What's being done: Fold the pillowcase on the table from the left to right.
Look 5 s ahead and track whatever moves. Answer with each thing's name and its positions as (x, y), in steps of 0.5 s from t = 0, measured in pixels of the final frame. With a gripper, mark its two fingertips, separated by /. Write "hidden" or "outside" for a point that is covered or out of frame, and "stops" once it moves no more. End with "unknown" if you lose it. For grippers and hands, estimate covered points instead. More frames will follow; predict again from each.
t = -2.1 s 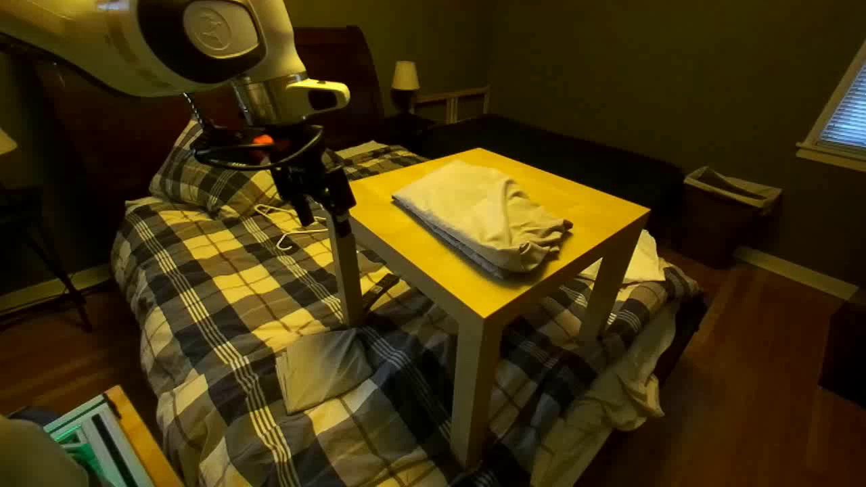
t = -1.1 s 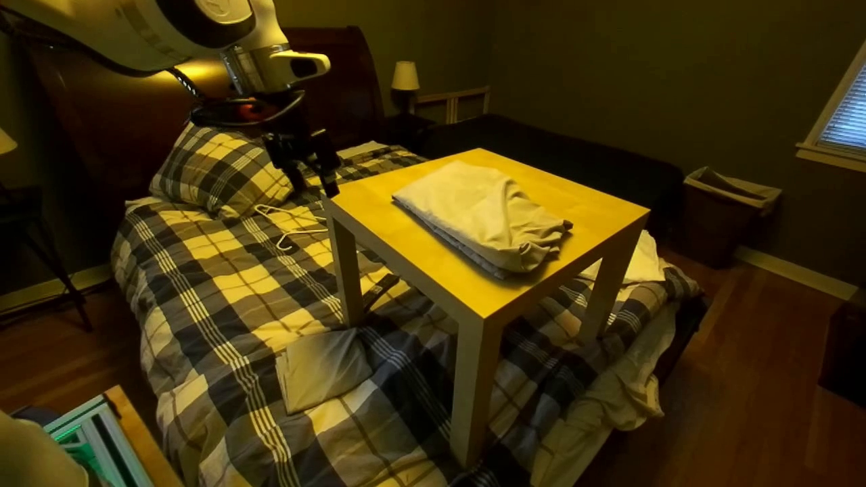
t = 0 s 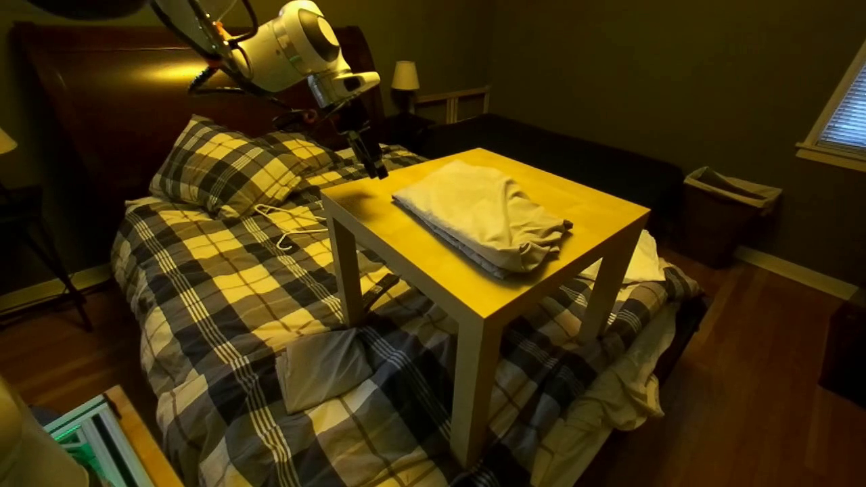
light grey pillowcase: (480, 216) (480, 216) (480, 216) (480, 216) (480, 216) (482, 217) (479, 219) (458, 218) (430, 206) (414, 188) (422, 177)
gripper: (387, 176)/(378, 176) (419, 166)/(410, 172) (427, 166)/(417, 174) (435, 170)/(424, 180) (447, 177)/(434, 190) (453, 179)/(439, 192) (444, 191)/(438, 196) (422, 198)/(420, 198) (393, 178)/(391, 177) (393, 149)/(391, 148) (416, 133)/(414, 131)

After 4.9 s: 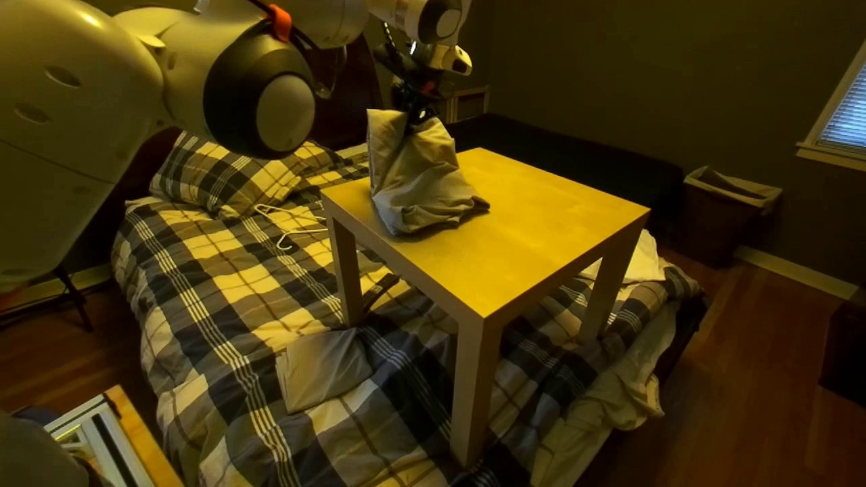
light grey pillowcase: (419, 177) (427, 176) (429, 175) (452, 168) (458, 173) (458, 175) (459, 179) (460, 182) (449, 192) (437, 201) (422, 206)
gripper: (408, 136)/(406, 134) (429, 132)/(427, 130) (428, 132)/(426, 129) (465, 131)/(464, 129) (469, 137)/(467, 135) (469, 141)/(467, 139) (466, 151)/(465, 149) (479, 157)/(478, 155) (462, 202)/(462, 200) (445, 200)/(444, 198) (432, 221)/(432, 219)

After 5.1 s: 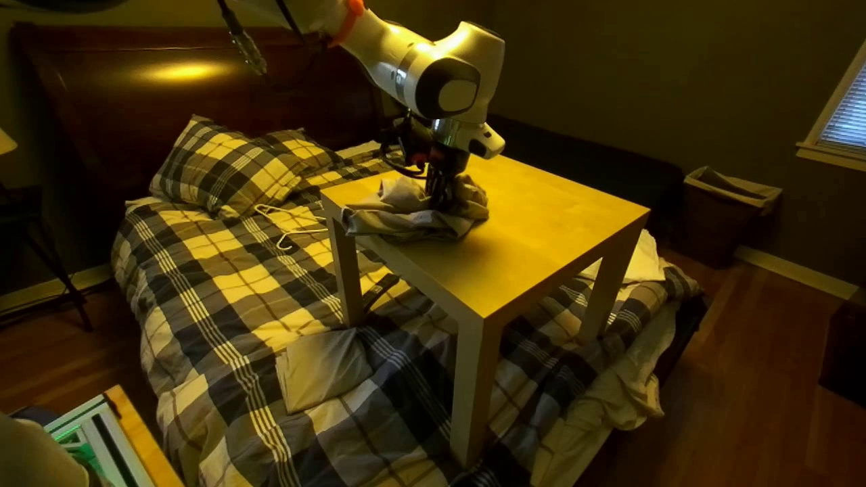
light grey pillowcase: (419, 207) (432, 203) (440, 193) (448, 183) (443, 187) (439, 191) (444, 200) (450, 210) (463, 217) (483, 215) (483, 214)
gripper: (433, 221)/(432, 219) (449, 209)/(446, 206) (464, 189)/(461, 188) (456, 160)/(453, 159) (435, 151)/(432, 149) (447, 167)/(444, 164) (451, 180)/(449, 176) (467, 212)/(464, 209) (498, 232)/(487, 221) (553, 200)/(519, 185) (551, 183)/(517, 168)

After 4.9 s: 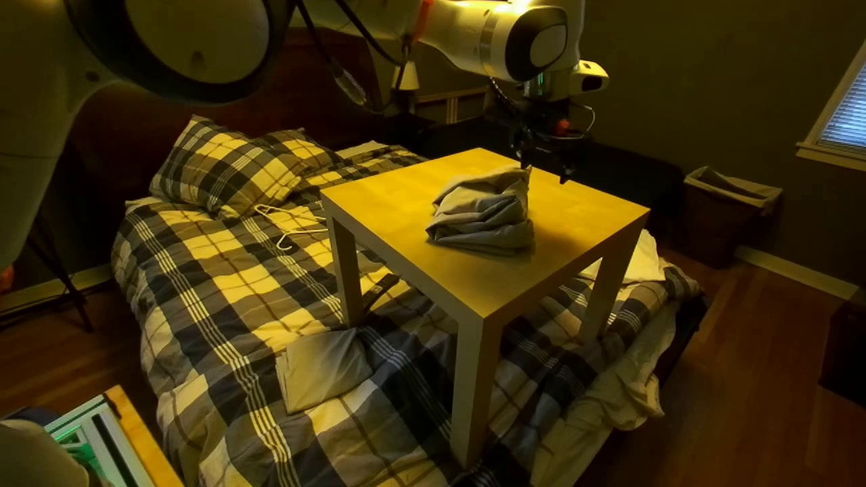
gripper: (565, 182)/(528, 170) (508, 172)/(484, 154) (488, 174)/(479, 155) (493, 174)/(485, 155) (509, 187)/(507, 170) (509, 211)/(511, 195) (517, 227)/(519, 210) (517, 227)/(518, 210) (518, 202)/(520, 188) (525, 199)/(528, 186) (518, 222)/(522, 211)

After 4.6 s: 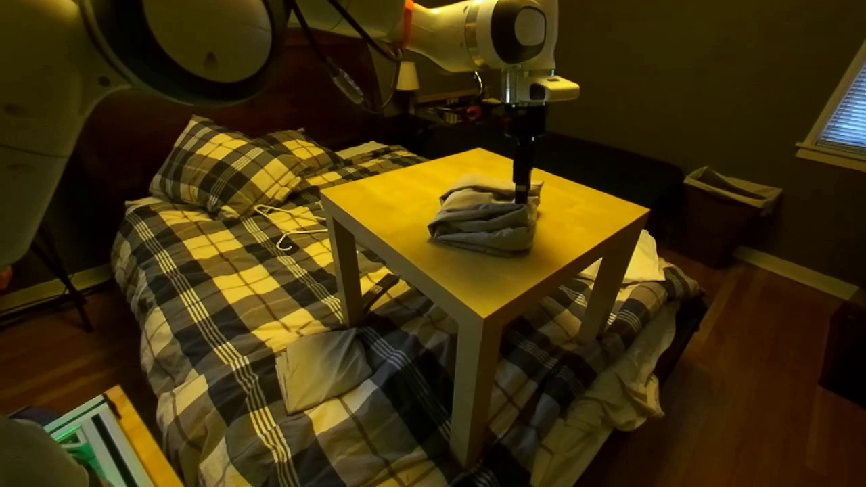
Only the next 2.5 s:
gripper: (524, 204)/(527, 191) (518, 226)/(521, 215) (519, 251)/(521, 237) (523, 254)/(523, 237) (540, 196)/(537, 178) (518, 147)/(503, 128)

